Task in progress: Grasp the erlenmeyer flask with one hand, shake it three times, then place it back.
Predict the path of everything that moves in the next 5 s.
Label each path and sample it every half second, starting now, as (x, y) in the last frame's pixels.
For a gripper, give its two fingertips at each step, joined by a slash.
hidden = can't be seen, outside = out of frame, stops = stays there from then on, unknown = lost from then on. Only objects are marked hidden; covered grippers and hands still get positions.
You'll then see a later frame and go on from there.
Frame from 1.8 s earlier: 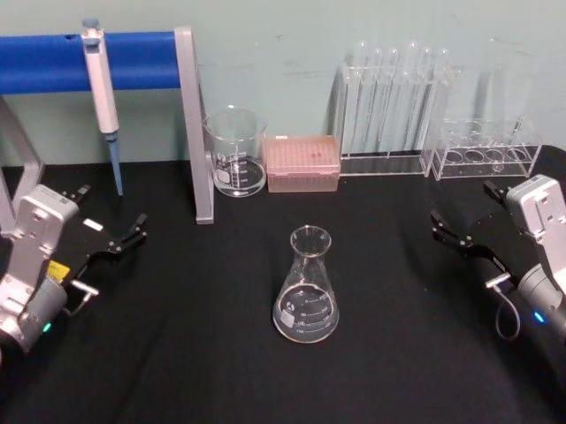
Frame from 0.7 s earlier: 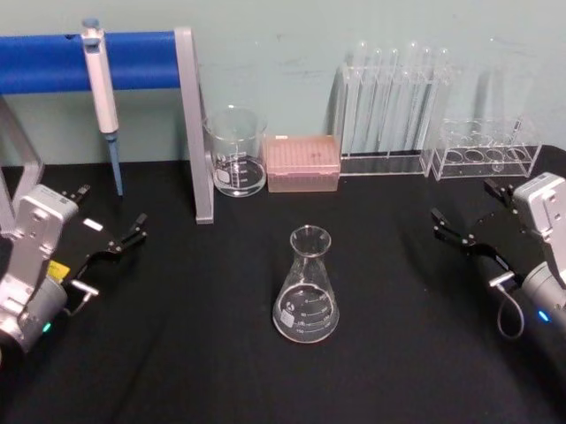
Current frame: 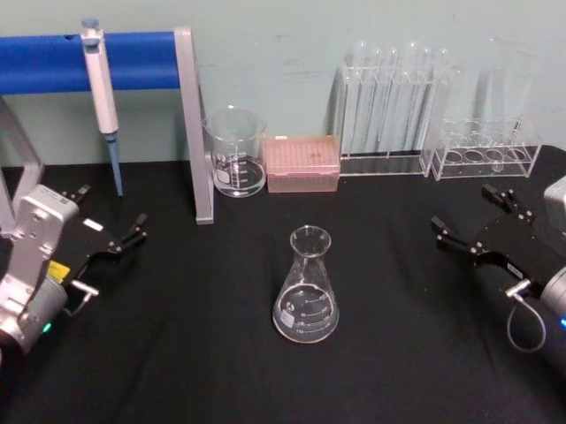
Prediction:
robot's right gripper: (440, 223)/(489, 192) (405, 247)/(446, 208) (372, 266)/(406, 220) (343, 280)/(370, 231) (322, 285)/(347, 237) (302, 285)/(325, 237) (293, 272)/(317, 227) (292, 267)/(317, 225) stops

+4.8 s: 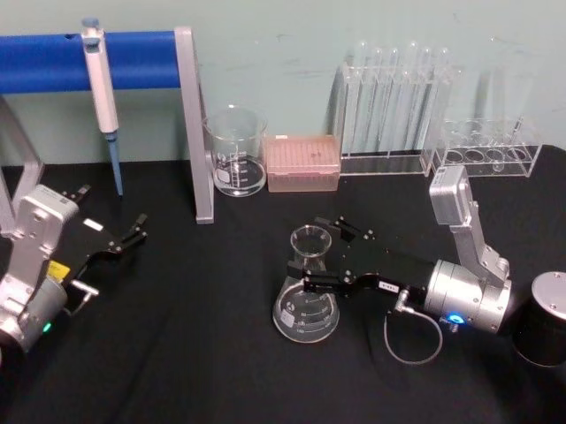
glass erlenmeyer flask: (306, 289) (307, 287) (308, 285) (309, 284) (309, 270) (329, 241) (354, 207) (378, 173) (370, 171) (304, 191) (252, 214)
robot's right gripper: (293, 266)/(319, 225) (294, 265)/(318, 226) (299, 255)/(312, 235) (300, 254)/(312, 235) (301, 246)/(314, 228) (321, 185)/(338, 170) (356, 141)/(378, 128) (379, 129)/(402, 118) (364, 136)/(387, 124) (292, 158)/(312, 141) (243, 182)/(259, 160)

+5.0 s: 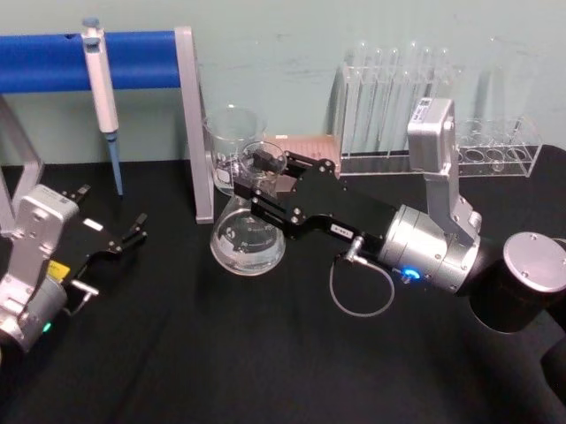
glass erlenmeyer flask: (252, 214) (314, 191) (375, 168) (365, 172) (356, 175) (341, 177) (324, 178) (337, 176) (395, 170) (400, 172) (333, 186)
robot's right gripper: (243, 182)/(259, 160) (262, 170)/(280, 150) (375, 132)/(398, 120) (447, 128)/(473, 118) (388, 135)/(410, 123) (286, 159)/(304, 142) (272, 161)/(290, 143) (357, 131)/(379, 117) (442, 126)/(467, 116) (401, 135)/(424, 124) (323, 152)/(343, 138)

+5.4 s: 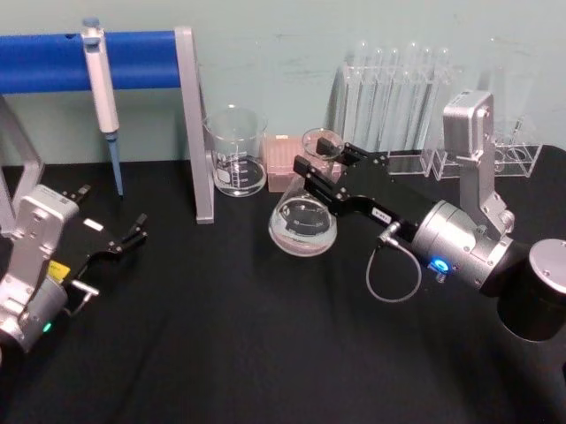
glass erlenmeyer flask: (308, 198) (305, 201) (305, 205) (307, 217) (308, 235) (304, 250) (304, 256) (304, 262) stops
robot's right gripper: (303, 162)/(322, 148) (298, 166)/(317, 151) (298, 169)/(317, 153) (300, 183)/(318, 168) (298, 202)/(316, 187) (294, 218)/(310, 202) (293, 227)/(309, 210) (292, 232)/(307, 216) (291, 234)/(306, 218) stops

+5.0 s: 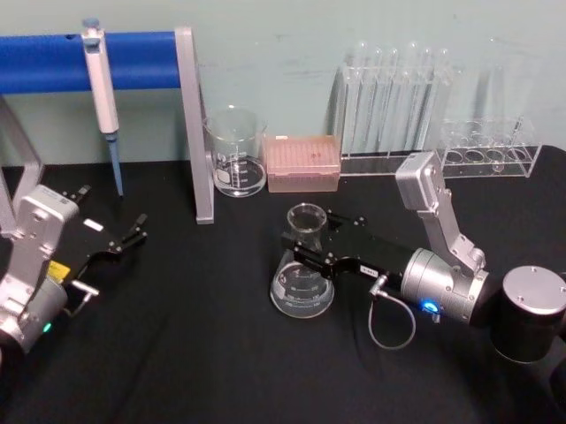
robot's right gripper: (290, 237)/(308, 218) (283, 245)/(316, 210) (283, 246)/(316, 210) (287, 250)/(320, 213) (315, 270)/(346, 233) (363, 241)/(403, 212) (373, 183)/(422, 159) (389, 198)/(438, 178) (396, 212)/(446, 193) stops

